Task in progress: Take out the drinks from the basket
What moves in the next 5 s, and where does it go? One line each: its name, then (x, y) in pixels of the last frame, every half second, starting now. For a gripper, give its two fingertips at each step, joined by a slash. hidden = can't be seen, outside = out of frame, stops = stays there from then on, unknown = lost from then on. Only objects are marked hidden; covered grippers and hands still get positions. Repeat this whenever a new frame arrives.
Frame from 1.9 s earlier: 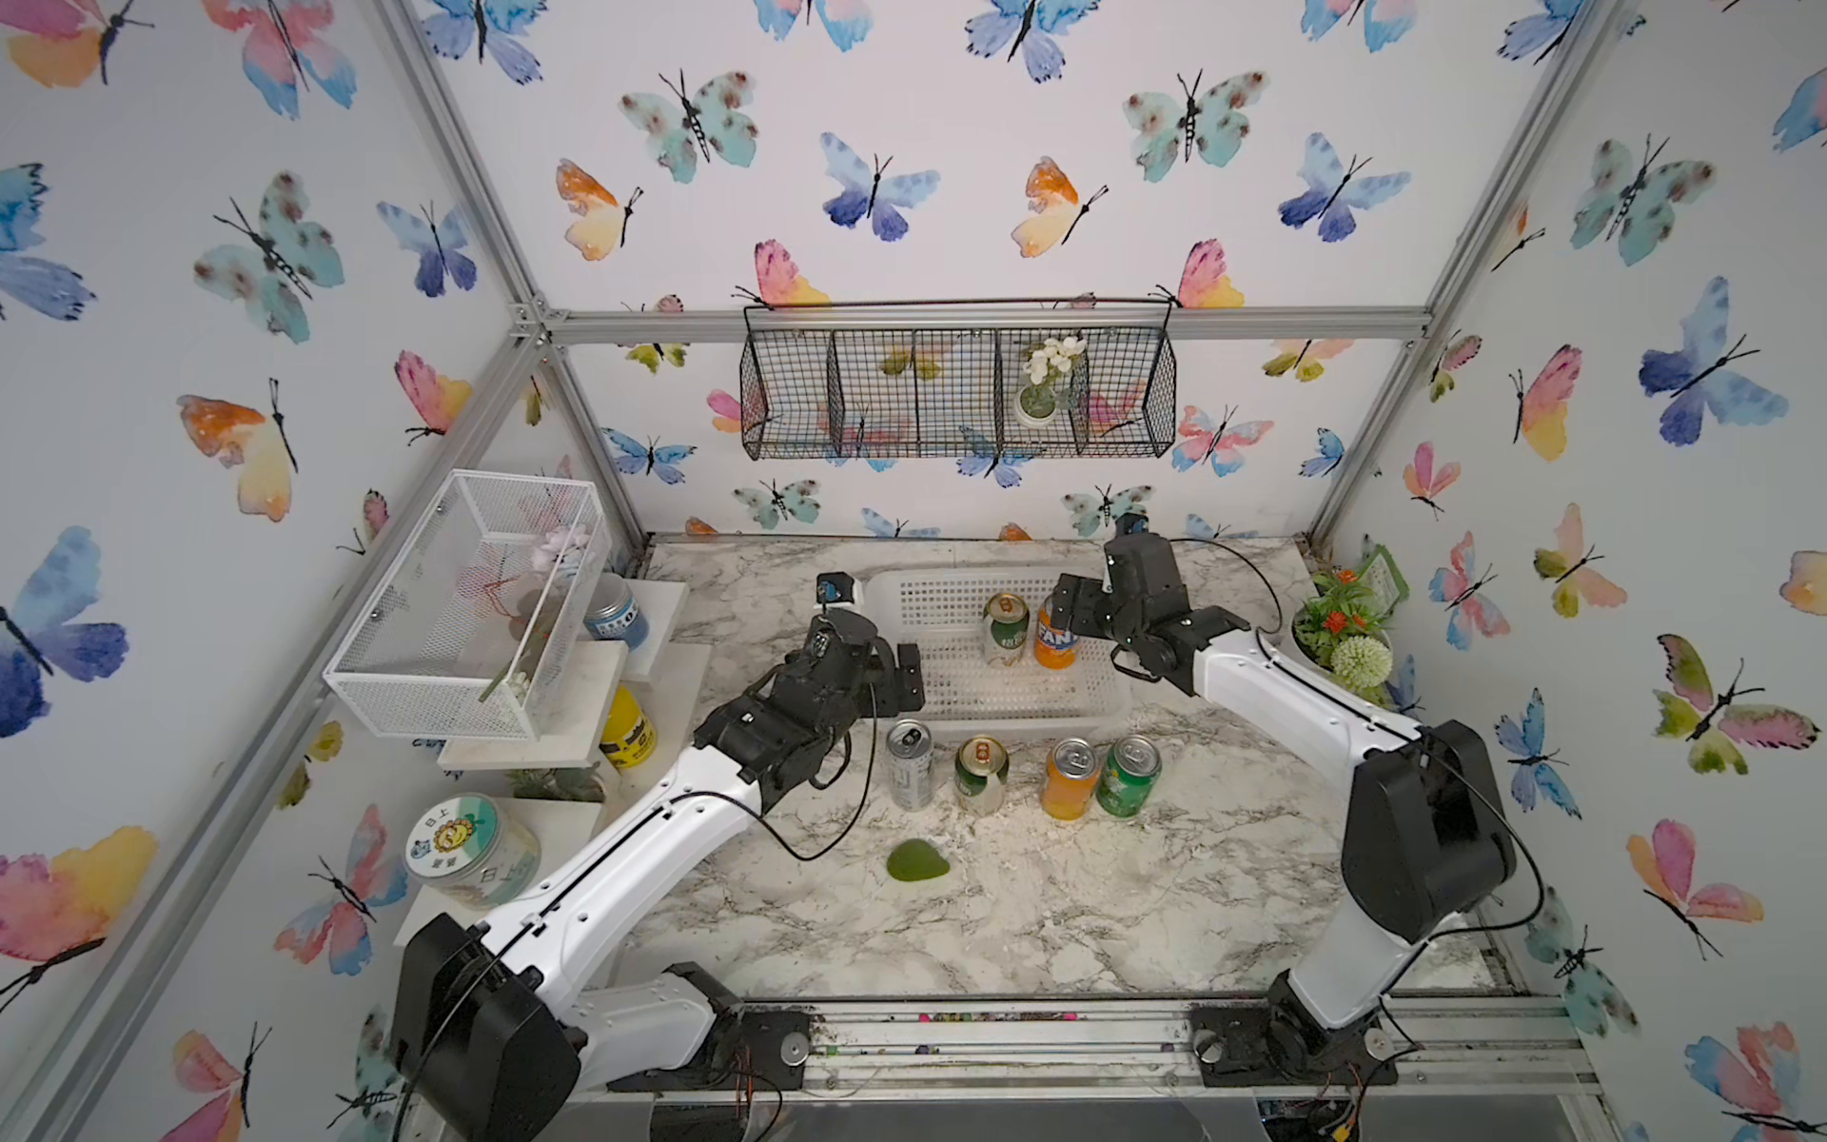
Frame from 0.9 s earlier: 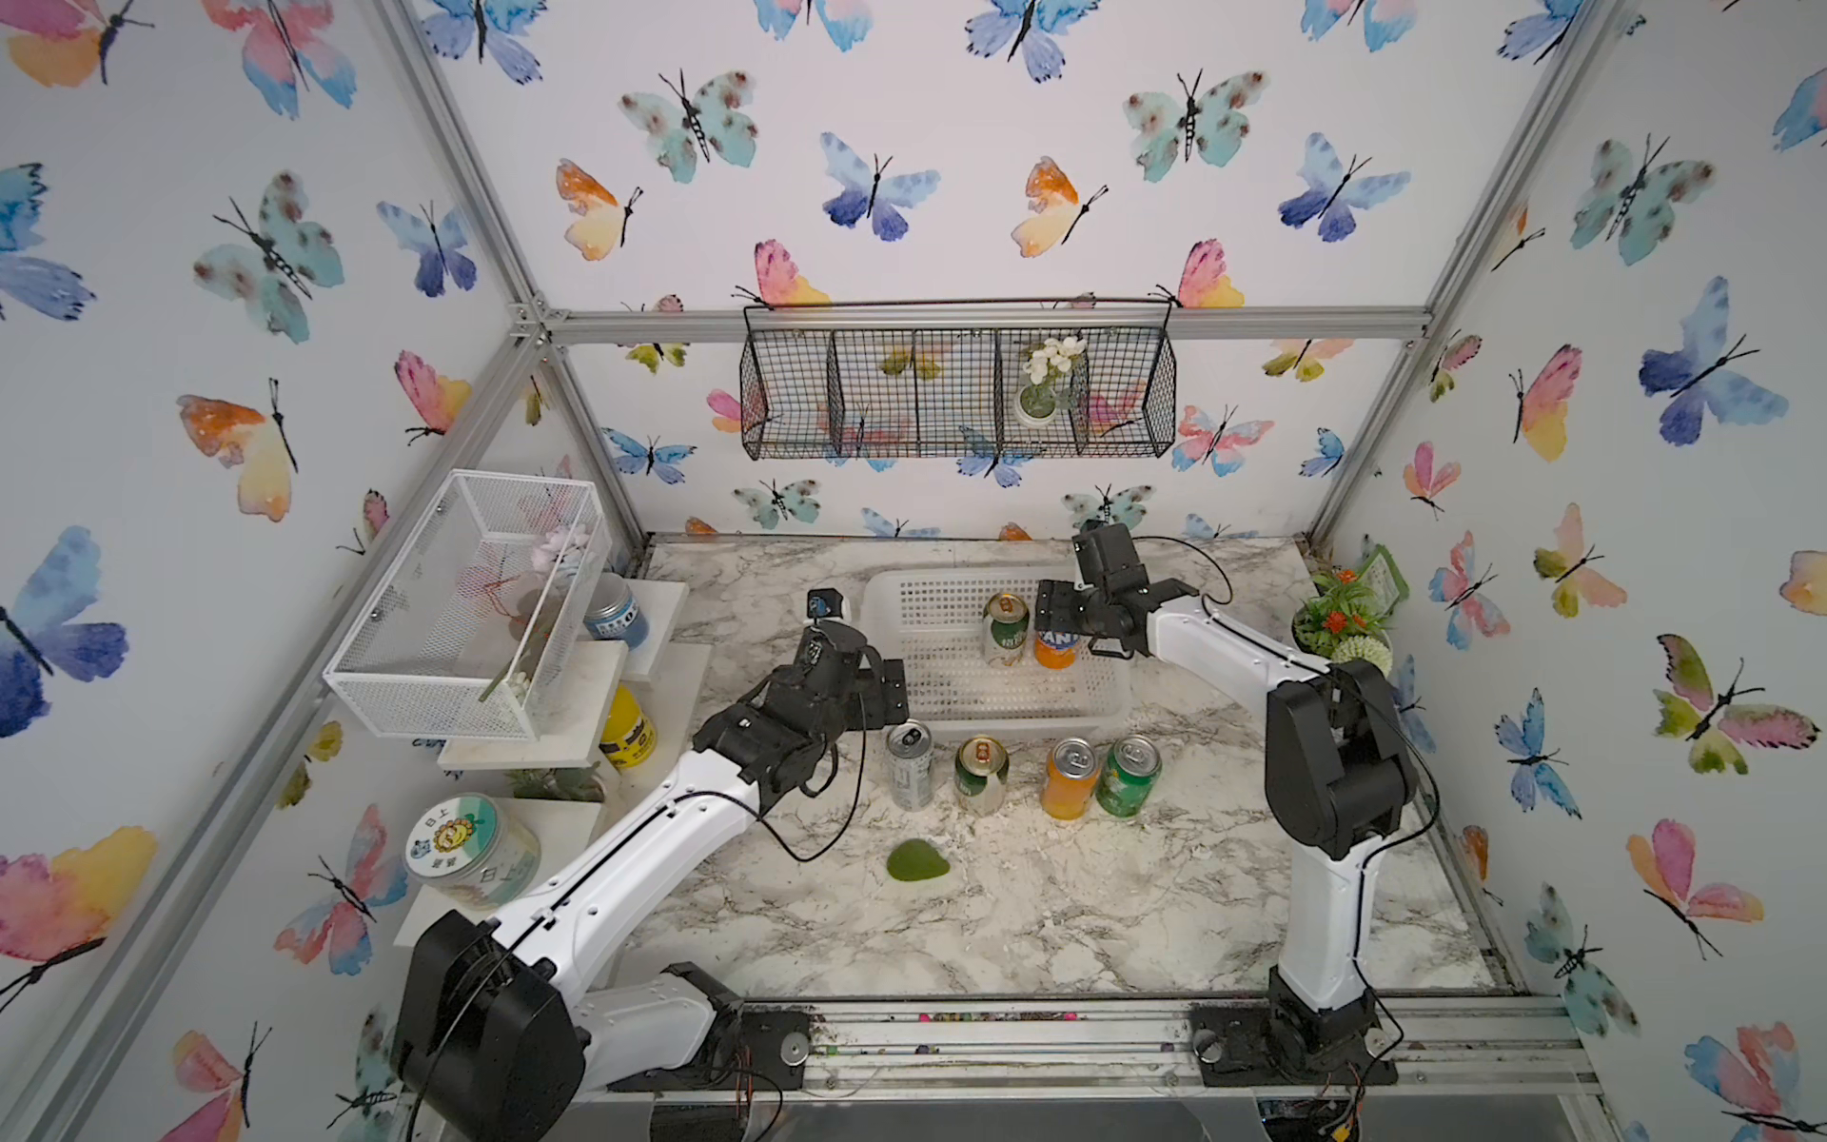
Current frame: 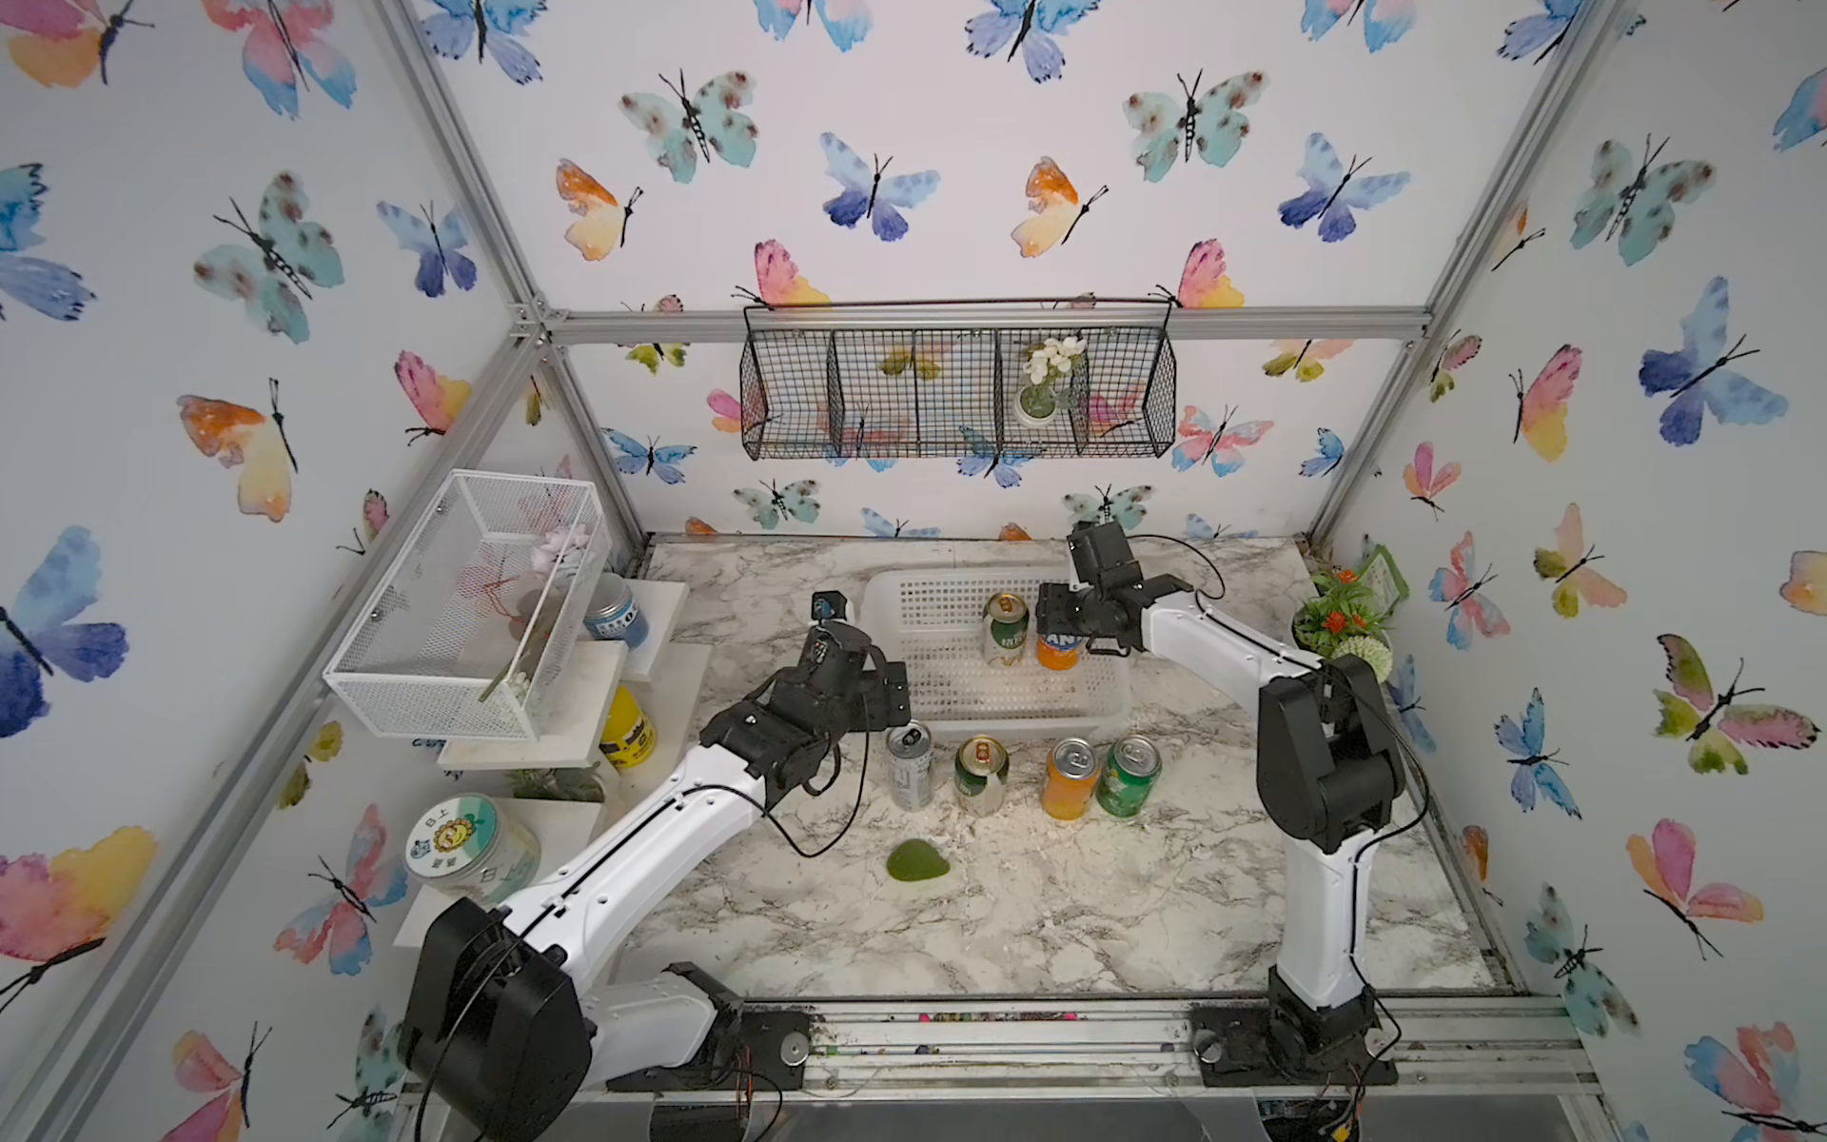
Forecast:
orange Fanta can: (1056, 637) (1043, 684) (1030, 732) (1016, 779) (1027, 799) (1037, 819) (1048, 839) stops
robot's left gripper: (825, 681)/(901, 678) (823, 681)/(899, 677) (823, 681)/(898, 677) (821, 681)/(896, 676) (819, 681)/(894, 676) (819, 682)/(894, 677) (821, 683)/(896, 678) (823, 683)/(898, 678) (824, 683)/(899, 678) (856, 653)/(929, 649) (918, 614)/(985, 614)
robot's right gripper: (1039, 608)/(1082, 610) (1062, 557)/(1110, 560) (1056, 624)/(1096, 618) (1011, 766)/(1040, 734) (1024, 832)/(1060, 800) (1021, 835)/(1060, 805) (1013, 835)/(1058, 803) (1009, 829)/(1060, 794) (1009, 804)/(1061, 768) (1023, 688)/(1092, 672) (1089, 651)/(1160, 657)

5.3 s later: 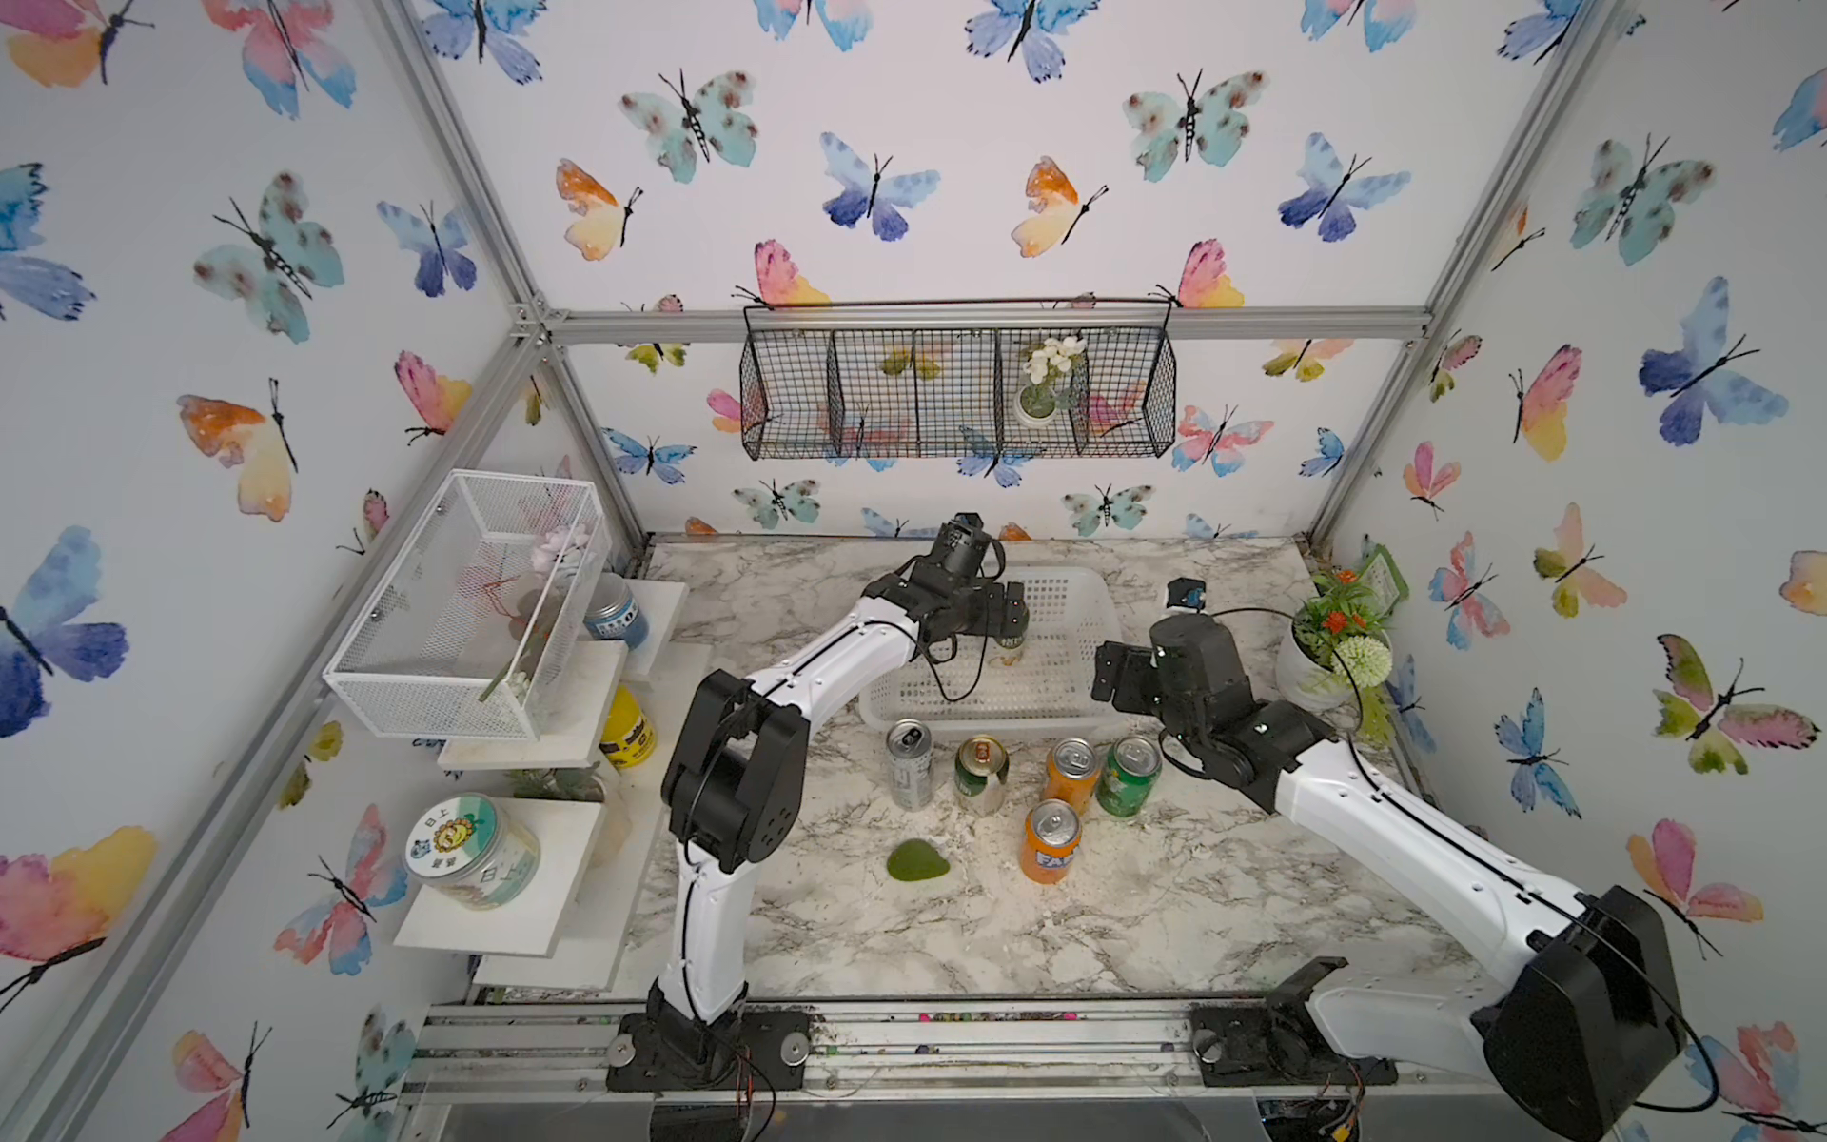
green can with gold top: (1005, 628) (1005, 628) (1005, 628) (1005, 628) (991, 582) (956, 645) (933, 699) hidden hidden hidden hidden
robot's left gripper: (952, 602)/(1016, 605) (974, 607)/(1034, 614) (981, 610)/(1025, 616) (980, 609)/(1024, 615) (970, 556)/(1019, 561) (935, 621)/(989, 631) (914, 680)/(969, 698) (925, 791)/(977, 819) (952, 812)/(1001, 838) stops

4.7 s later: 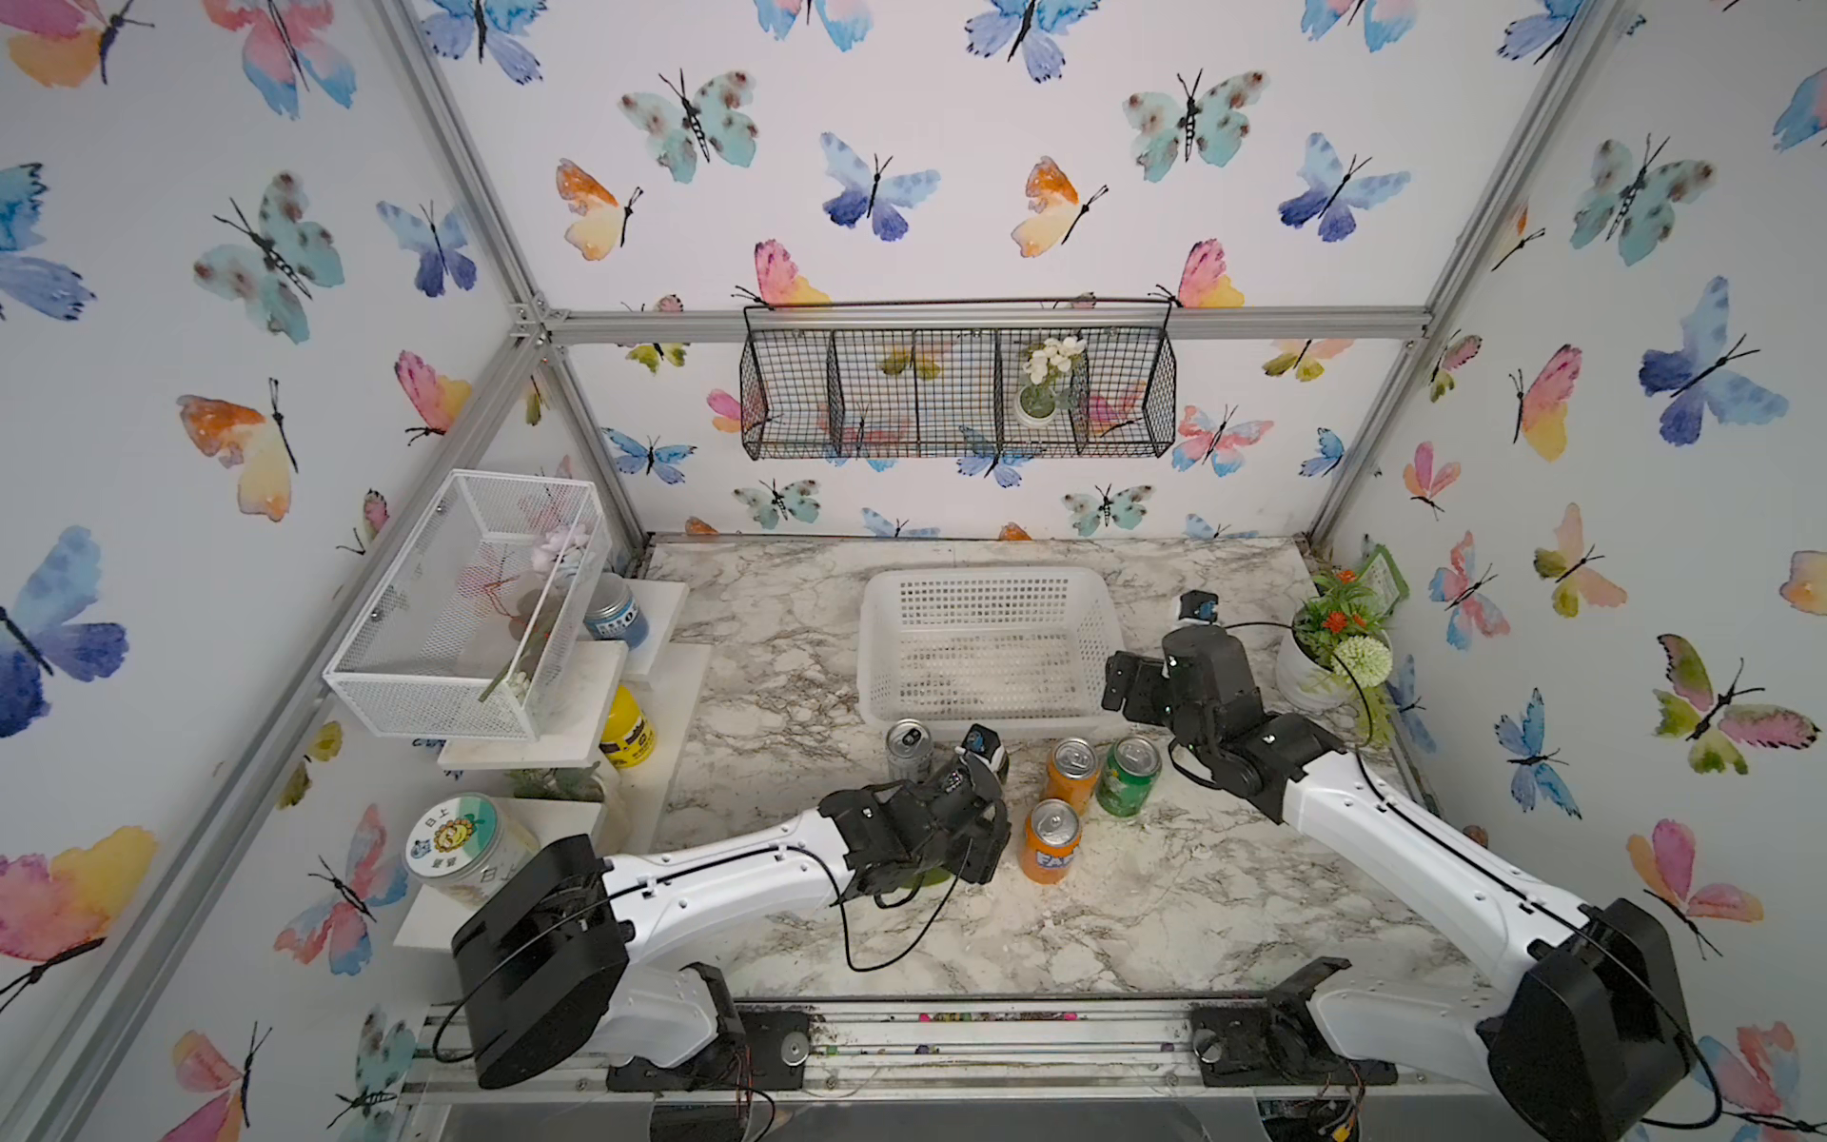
robot's left gripper: (956, 812)/(1004, 837) (948, 803)/(1017, 839) (942, 744)/(1018, 774) (808, 631)/(888, 627) (724, 639)/(797, 620) (702, 699)/(776, 690) (705, 698)/(778, 692) stops
robot's right gripper: (1109, 662)/(1179, 674) (1109, 662)/(1179, 674) (1109, 662)/(1179, 674) (1110, 662)/(1180, 674) (1111, 661)/(1182, 673) (1113, 660)/(1183, 672) (1115, 663)/(1185, 676) (1108, 661)/(1179, 672) (1112, 659)/(1181, 671) (1126, 627)/(1204, 636) (1194, 662)/(1272, 669)

